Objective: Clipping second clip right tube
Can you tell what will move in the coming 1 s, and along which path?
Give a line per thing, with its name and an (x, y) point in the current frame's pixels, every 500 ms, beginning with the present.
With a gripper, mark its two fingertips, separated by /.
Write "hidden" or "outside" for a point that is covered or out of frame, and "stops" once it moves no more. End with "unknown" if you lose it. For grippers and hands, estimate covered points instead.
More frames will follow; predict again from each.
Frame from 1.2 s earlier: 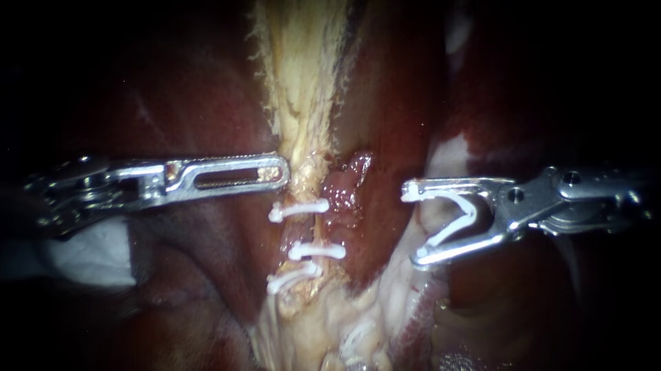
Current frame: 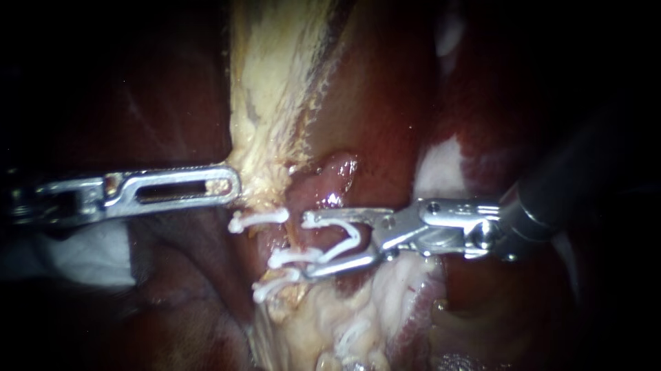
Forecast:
white surgical clip: (334, 241) (302, 244) (290, 266)
right gripper: (304, 218)/(306, 272) (274, 220)/(273, 274) (259, 246)/(263, 296)

